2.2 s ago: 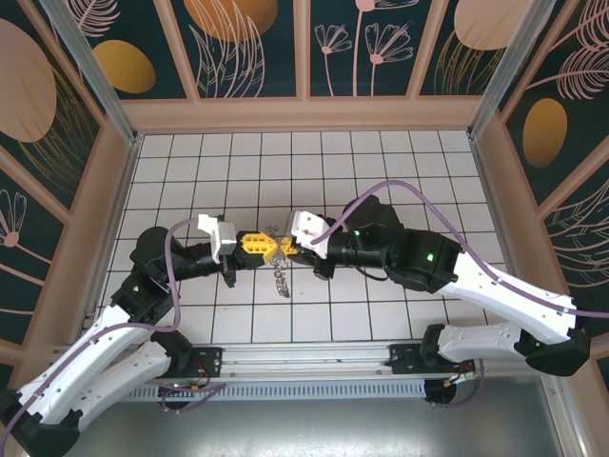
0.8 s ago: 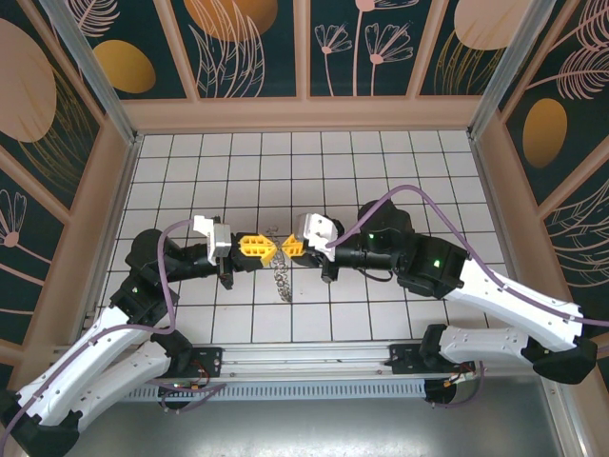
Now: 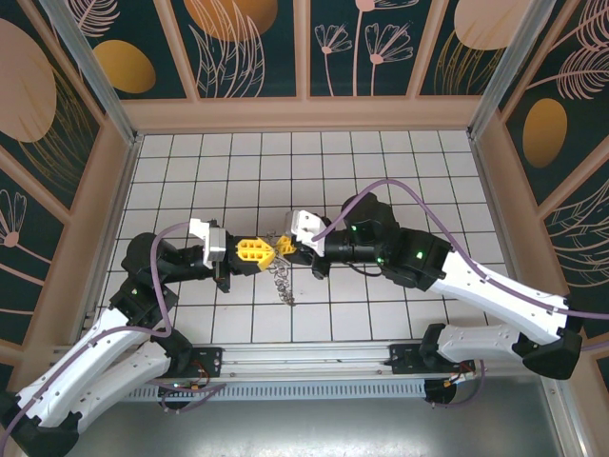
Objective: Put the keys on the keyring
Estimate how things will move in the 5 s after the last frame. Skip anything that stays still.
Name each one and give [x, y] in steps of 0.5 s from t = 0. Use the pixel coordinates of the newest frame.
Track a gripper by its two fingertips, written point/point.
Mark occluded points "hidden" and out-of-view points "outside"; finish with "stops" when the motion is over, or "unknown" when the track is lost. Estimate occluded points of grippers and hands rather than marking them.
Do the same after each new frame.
robot's right gripper: [278, 247]/[278, 247] [293, 250]/[296, 235] [288, 255]/[292, 233] [287, 263]/[290, 242] [284, 263]/[285, 248] [277, 265]/[278, 253] [274, 260]/[274, 256] [274, 255]/[274, 255] [277, 249]/[277, 249] [280, 246]/[280, 246] [283, 250]/[284, 242]

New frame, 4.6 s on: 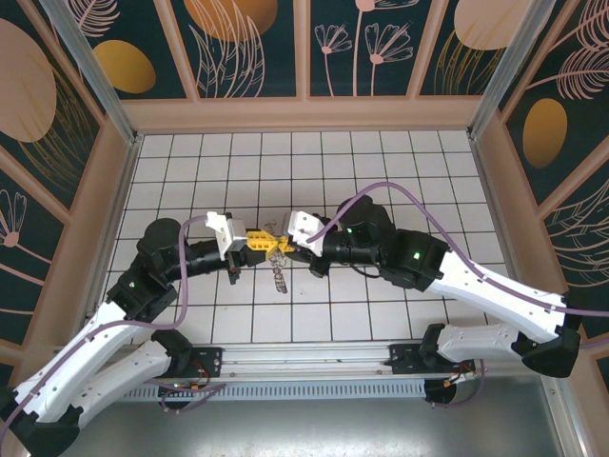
large metal keyring with small rings: [276, 259] [275, 260] [275, 260] [274, 262] [275, 268] [275, 273] [264, 283] [259, 286] [281, 268] [273, 275] [272, 277]
robot's left gripper: [277, 240]/[277, 240] [272, 238]/[272, 238] [271, 237]/[271, 237] [273, 241]/[273, 241] [273, 250]/[273, 250] [273, 257]/[273, 257] stops
robot's right gripper: [281, 245]/[281, 245] [282, 253]/[285, 238] [286, 260]/[289, 241] [293, 273]/[295, 255] [290, 273]/[291, 256] [281, 268]/[282, 255] [275, 266]/[275, 261] [273, 266]/[273, 266] [278, 264]/[279, 256] [283, 262]/[283, 252] [277, 266]/[278, 257]

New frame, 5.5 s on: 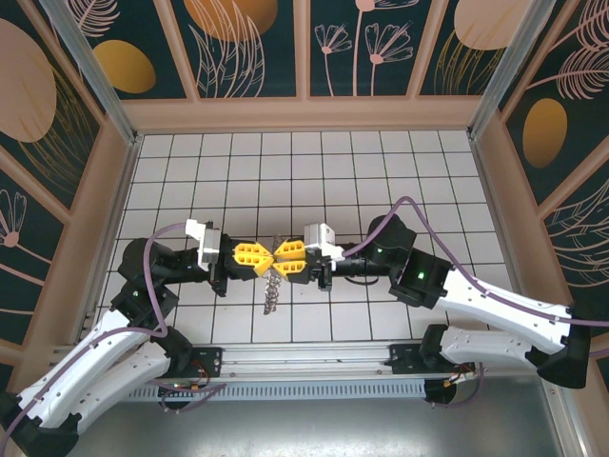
large metal keyring with small rings: [273, 275] [276, 271] [278, 266] [277, 267] [276, 270] [275, 275] [271, 278] [266, 287] [271, 285] stops
robot's left gripper: [273, 257]/[273, 257] [273, 256]/[273, 257] [277, 244]/[277, 249] [276, 249]/[276, 249] [274, 251]/[274, 251] [273, 255]/[273, 255] [272, 257]/[272, 257] stops
robot's right gripper: [274, 265]/[275, 257] [275, 260]/[275, 260] [280, 251]/[280, 251] [282, 252]/[282, 251] [286, 262]/[288, 250] [279, 263]/[281, 252] [276, 261]/[276, 258] [271, 264]/[271, 264] [273, 270]/[273, 259] [280, 280]/[280, 262] [274, 276]/[274, 264]

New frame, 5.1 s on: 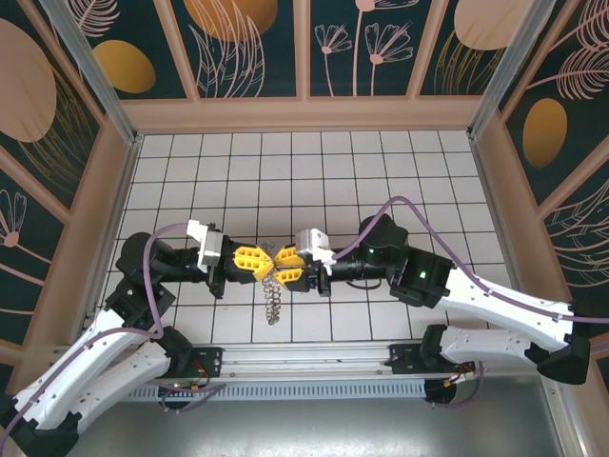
robot's right gripper: [274, 275]/[274, 265] [273, 278]/[273, 266] [273, 271]/[273, 270] [272, 270]/[272, 270] [271, 261]/[271, 260] [271, 259]/[271, 258] [269, 258]/[269, 257] [274, 268]/[277, 253] [283, 268]/[285, 254] [274, 268]/[275, 259] [273, 268]/[274, 258]

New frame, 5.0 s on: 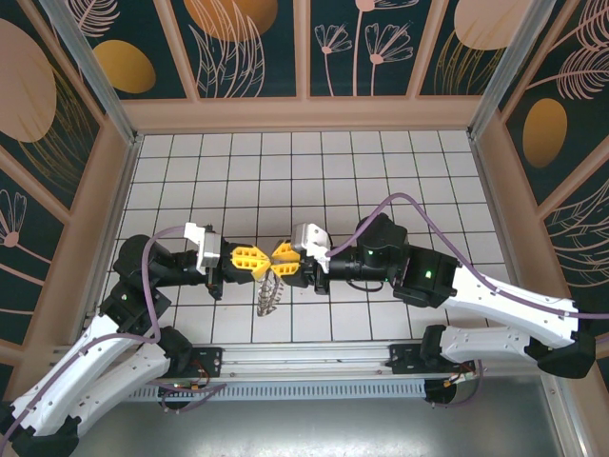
large metal keyring with small rings: [271, 279] [271, 276] [272, 261] [274, 268] [273, 276] [270, 280] [266, 278] [273, 278] [275, 278] [275, 273] [278, 264]
robot's left gripper: [270, 260]/[270, 260] [271, 257]/[271, 257] [271, 245]/[272, 248] [272, 248]/[272, 248] [272, 255]/[272, 255] [271, 259]/[271, 259] [270, 260]/[270, 260] [269, 260]/[269, 260] [271, 259]/[271, 259] [271, 256]/[271, 256] [260, 233]/[269, 250]
robot's right gripper: [273, 267]/[274, 258] [274, 261]/[274, 261] [276, 250]/[276, 250] [278, 249]/[278, 249] [285, 261]/[288, 249] [278, 276]/[281, 259] [270, 277]/[272, 265] [272, 265]/[272, 264] [276, 263]/[276, 262] [279, 257]/[279, 257] [290, 223]/[290, 223]

